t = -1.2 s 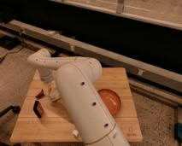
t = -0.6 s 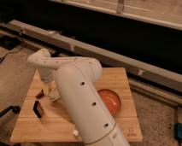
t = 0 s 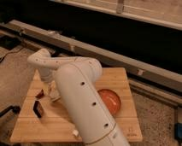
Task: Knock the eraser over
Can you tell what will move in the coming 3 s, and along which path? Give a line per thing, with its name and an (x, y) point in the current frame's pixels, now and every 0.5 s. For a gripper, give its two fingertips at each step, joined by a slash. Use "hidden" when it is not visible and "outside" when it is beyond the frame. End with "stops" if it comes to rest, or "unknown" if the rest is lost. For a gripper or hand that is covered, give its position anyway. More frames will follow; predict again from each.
black rectangular eraser: (38, 109) (38, 109) (38, 109) (38, 109) (38, 109) (39, 109) (49, 109)
robot's right gripper: (58, 84)/(49, 98) (58, 84)/(49, 98) (54, 82)/(45, 96) (45, 81)/(37, 96) (41, 84)/(34, 100) (45, 88)/(38, 104) (52, 92)/(46, 108)

